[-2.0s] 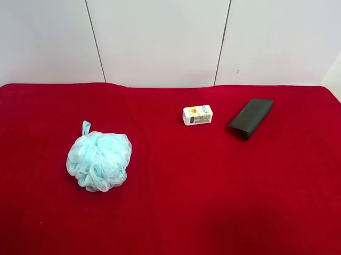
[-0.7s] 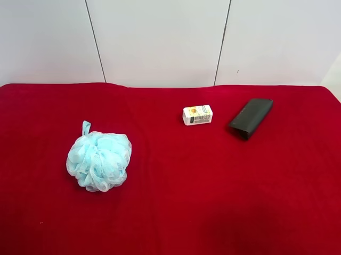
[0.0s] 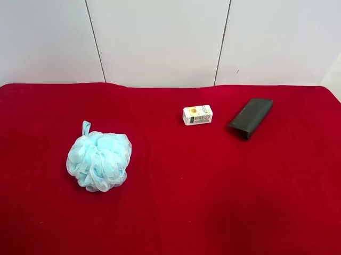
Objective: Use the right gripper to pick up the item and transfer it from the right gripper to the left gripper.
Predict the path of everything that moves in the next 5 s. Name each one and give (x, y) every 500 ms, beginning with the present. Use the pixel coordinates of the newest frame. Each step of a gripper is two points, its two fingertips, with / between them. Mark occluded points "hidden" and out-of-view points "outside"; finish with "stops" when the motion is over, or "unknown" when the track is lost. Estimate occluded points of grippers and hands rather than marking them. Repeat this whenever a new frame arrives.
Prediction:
right gripper: outside (335, 120)/(340, 143) (315, 103)/(340, 125) (293, 106)/(324, 126) (271, 108)/(307, 127) (249, 111)/(289, 127) (231, 115)/(265, 132) (221, 115)/(253, 132) (215, 119)/(248, 135) (218, 119)/(251, 134) (225, 115)/(261, 129)

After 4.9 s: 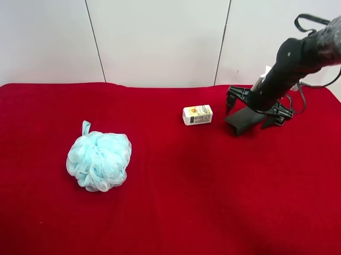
black leather glasses case: (251, 117) (251, 117) (251, 117) (251, 117) (252, 117) (253, 117) (253, 110) (256, 106) (258, 106) (259, 105) (257, 97)
right gripper: (226, 115)/(262, 128) (223, 119)/(258, 133) (222, 121)/(256, 135) (222, 123)/(255, 136) (224, 125)/(252, 136) (226, 127)/(250, 136) (228, 121)/(253, 129) (232, 119)/(258, 125) (234, 120)/(261, 124) (236, 120)/(263, 124) (235, 111)/(261, 113)

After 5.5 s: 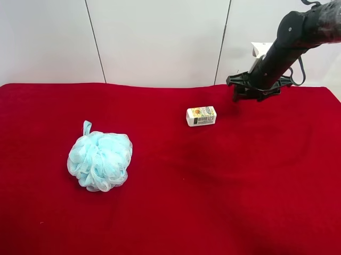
black leather glasses case: (255, 87) (211, 80) (165, 80) (153, 80) (141, 80) (129, 81) (128, 74) stops
right gripper: (234, 101)/(259, 101) (206, 97)/(221, 89) (173, 100)/(184, 87) (164, 105)/(176, 85) (155, 109)/(167, 83) (146, 114)/(159, 81) (144, 108)/(158, 75) stops

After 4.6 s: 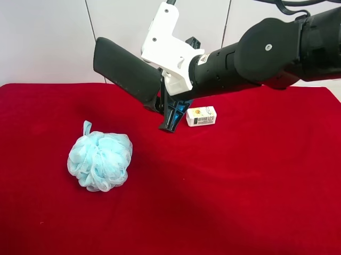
left gripper: outside (21, 78)/(0, 126) (67, 30)/(55, 80) (86, 41)/(71, 84) (106, 52)/(88, 88) (115, 53)/(95, 86) (117, 47)/(96, 80) (117, 39)/(98, 74) (130, 45)/(110, 80) (130, 51)/(114, 77) (127, 56)/(117, 72)

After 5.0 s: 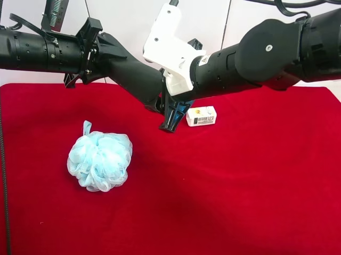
black leather glasses case: (129, 72) (129, 72) (129, 72) (129, 72) (129, 73) (129, 74) (129, 74) (129, 76) (127, 82) (125, 86) (120, 95)
left gripper: (127, 56)/(117, 72) (127, 56)/(117, 72) (127, 56)/(117, 72) (127, 56)/(117, 72) (126, 57)/(116, 73) (125, 58)/(115, 74) (124, 59)/(114, 74) (123, 61)/(113, 76) (122, 66)/(111, 79) (121, 69)/(109, 83) (118, 79)/(105, 89)
right gripper: (145, 106)/(160, 74) (145, 106)/(160, 74) (145, 106)/(160, 74) (145, 106)/(160, 74) (142, 111)/(158, 69) (168, 98)/(193, 55) (194, 84)/(229, 42) (215, 73)/(258, 31) outside outside outside

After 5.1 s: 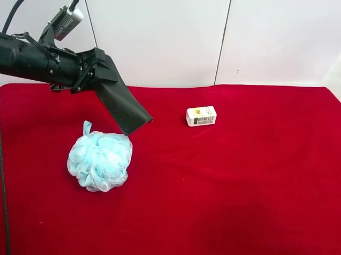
black leather glasses case: (119, 96) (109, 91) (96, 92) (85, 101) (85, 105) (86, 106) stops
left gripper: (117, 80)/(104, 90) (111, 76)/(96, 83) (100, 79)/(85, 83) (90, 89)/(75, 90) (90, 93)/(74, 93) (90, 95)/(68, 94) (90, 98)/(62, 96) (78, 82)/(44, 81) (39, 54)/(12, 55) outside outside

